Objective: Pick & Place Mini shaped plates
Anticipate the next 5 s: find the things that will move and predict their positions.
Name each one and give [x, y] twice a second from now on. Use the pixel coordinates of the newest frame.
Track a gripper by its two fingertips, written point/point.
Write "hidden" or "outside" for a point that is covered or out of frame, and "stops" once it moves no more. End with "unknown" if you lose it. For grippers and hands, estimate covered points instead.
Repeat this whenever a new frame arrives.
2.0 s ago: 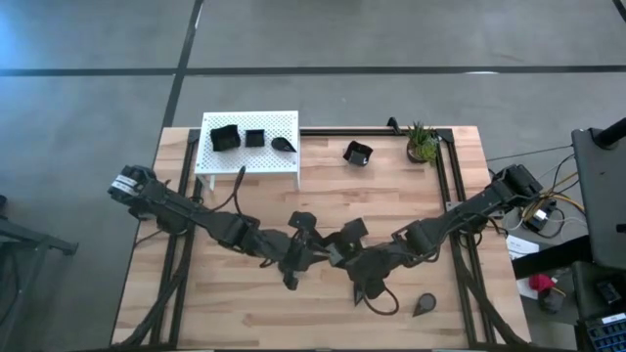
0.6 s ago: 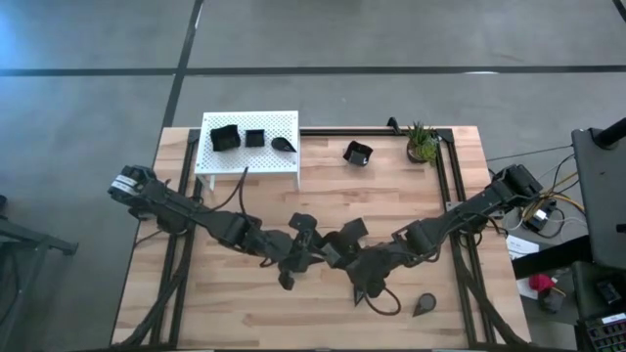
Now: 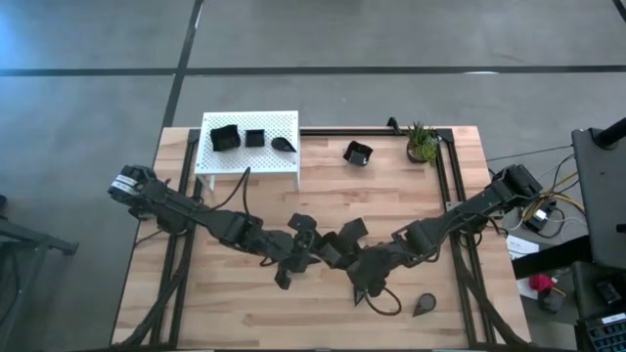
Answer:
large black square bowl: [334, 250] [333, 250] [331, 249] [329, 247] [323, 245] [316, 239] [307, 222] [290, 200] [257, 168] [231, 144] [224, 135]
robot's left gripper: [322, 255]/[320, 260] [319, 257]/[319, 258] [319, 257]/[319, 257] [316, 256]/[316, 256] [313, 255]/[313, 255] [308, 251]/[308, 251] [305, 238]/[305, 238] [286, 214]/[286, 214] [258, 176]/[258, 176] [231, 153]/[231, 153] [223, 148]/[223, 148]
robot's right gripper: [336, 266]/[336, 266] [335, 266]/[335, 266] [335, 266]/[334, 266] [335, 266]/[332, 261] [336, 267]/[332, 258] [340, 262]/[337, 253] [348, 255]/[346, 247] [351, 248]/[350, 243] [351, 236]/[351, 231] [360, 209]/[361, 204] [367, 204]/[368, 200]

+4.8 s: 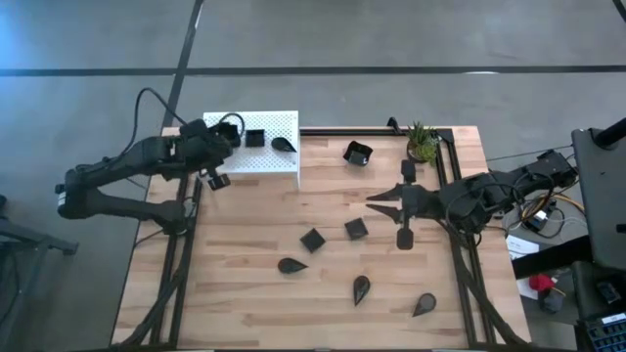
robot's left gripper: [223, 149]/[223, 149] [225, 145]/[225, 145] [225, 146]/[225, 146] [228, 144]/[228, 145] [223, 137]/[225, 142] [226, 133]/[228, 137] [251, 165]/[251, 170] [277, 211]/[277, 216] [294, 228]/[295, 232] [302, 230]/[304, 233] [304, 230]/[306, 234]
robot's right gripper: [367, 205]/[367, 200] [368, 204]/[368, 200] [367, 204]/[368, 200] [367, 204]/[368, 200] [367, 204]/[368, 200] [368, 203]/[369, 199] [370, 198]/[371, 194] [370, 214]/[370, 210] [370, 216]/[370, 213] stops

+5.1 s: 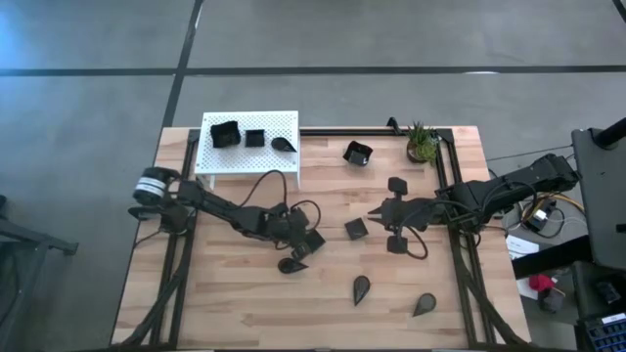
small black square dish: [312, 241] [311, 241] [311, 239] [312, 238] [312, 237] [292, 201] [272, 165] [256, 137] stops
robot's left gripper: [304, 230]/[306, 234] [303, 232]/[305, 236] [303, 232]/[305, 236] [306, 237]/[306, 237] [306, 231]/[306, 231] [280, 178]/[280, 178] [250, 131]/[250, 131] [248, 131]/[248, 131] [247, 133]/[248, 133] [244, 128]/[248, 129] [266, 163]/[268, 167]

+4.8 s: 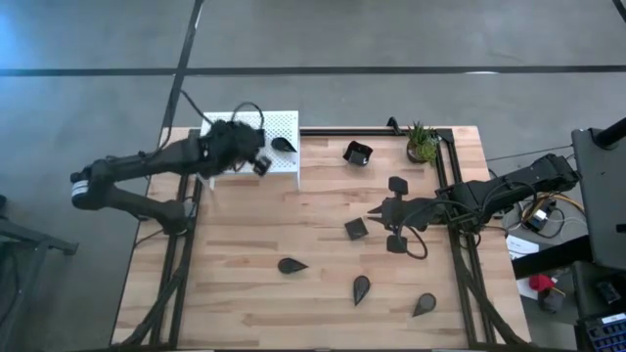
robot's left gripper: [255, 137]/[258, 140] [270, 203]/[271, 207] [278, 245]/[277, 249] [283, 260]/[283, 264] [290, 256]/[290, 260] [288, 259]/[288, 263] [289, 258]/[289, 262] [287, 259]/[287, 263] stops

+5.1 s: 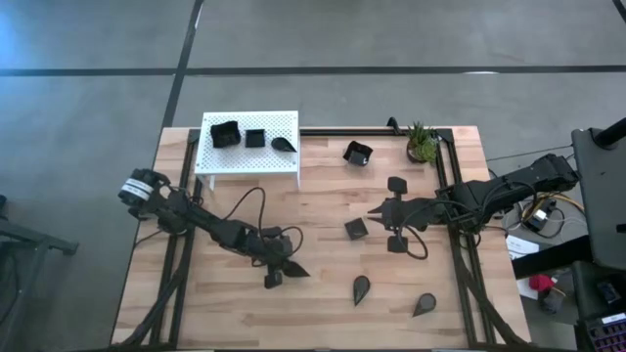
black teardrop dish: [292, 270] [292, 271] [292, 273] [292, 273] [292, 273] [295, 274] [298, 229] [289, 172] [284, 145] stops
robot's left gripper: [290, 264]/[290, 267] [291, 266]/[291, 266] [292, 263]/[292, 265] [291, 262]/[291, 265] [290, 263]/[290, 266] [293, 263]/[293, 263] [294, 221]/[294, 221] [283, 157]/[283, 157] [276, 136]/[276, 136] stops

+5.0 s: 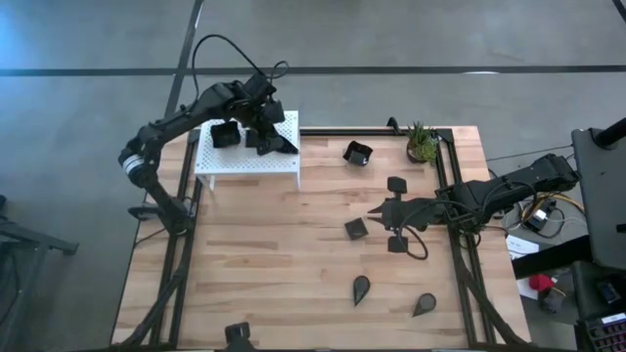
robot's left gripper: [275, 134]/[276, 135] [275, 128]/[275, 130] [279, 138]/[279, 138] [284, 178]/[284, 178] [290, 210]/[290, 210] stops
robot's right gripper: [368, 218]/[368, 214] [368, 218]/[368, 214] [368, 215]/[368, 211] [368, 217]/[369, 213] [375, 225]/[376, 221] [375, 220]/[377, 218] [368, 222]/[373, 217] [360, 226]/[364, 222] [360, 226]/[362, 224] [360, 223]/[360, 223] [353, 218]/[353, 218]

